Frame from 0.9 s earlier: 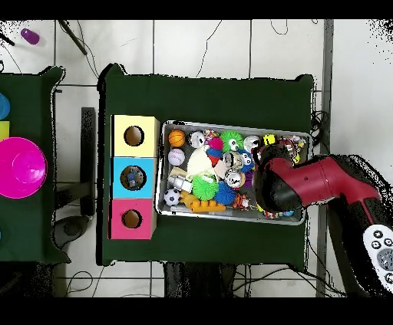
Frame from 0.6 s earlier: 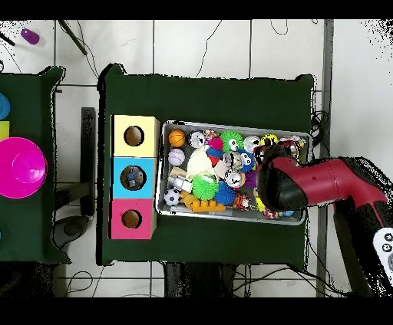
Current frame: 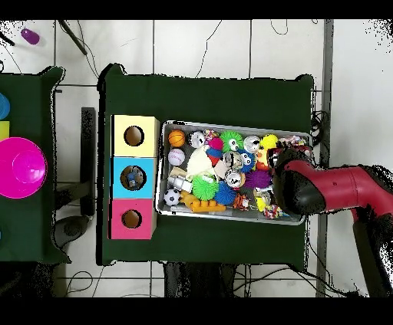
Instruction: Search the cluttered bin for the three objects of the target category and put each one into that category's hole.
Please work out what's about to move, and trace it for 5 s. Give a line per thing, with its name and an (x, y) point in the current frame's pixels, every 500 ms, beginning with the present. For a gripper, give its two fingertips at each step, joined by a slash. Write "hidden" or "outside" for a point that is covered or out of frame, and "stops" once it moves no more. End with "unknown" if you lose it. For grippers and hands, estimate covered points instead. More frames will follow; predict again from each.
gripper: (285, 141)/(285, 141) (292, 149)/(292, 149) (289, 151)/(289, 151) (281, 152)/(294, 151) (280, 152)/(293, 150) (274, 154)/(286, 153) (270, 163)/(282, 161) (275, 166)/(275, 166) (273, 167)/(273, 167) (265, 166)/(277, 164) (272, 165)/(284, 163)

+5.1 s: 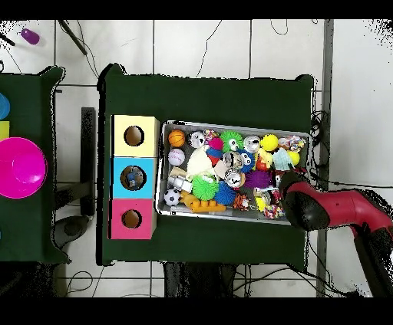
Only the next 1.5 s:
light blue cloth: (283, 164) (284, 166) (279, 166) (275, 167)
gripper: (277, 165)/(288, 163) (284, 168)/(296, 165) (271, 172)/(282, 168) (269, 171)/(275, 169)

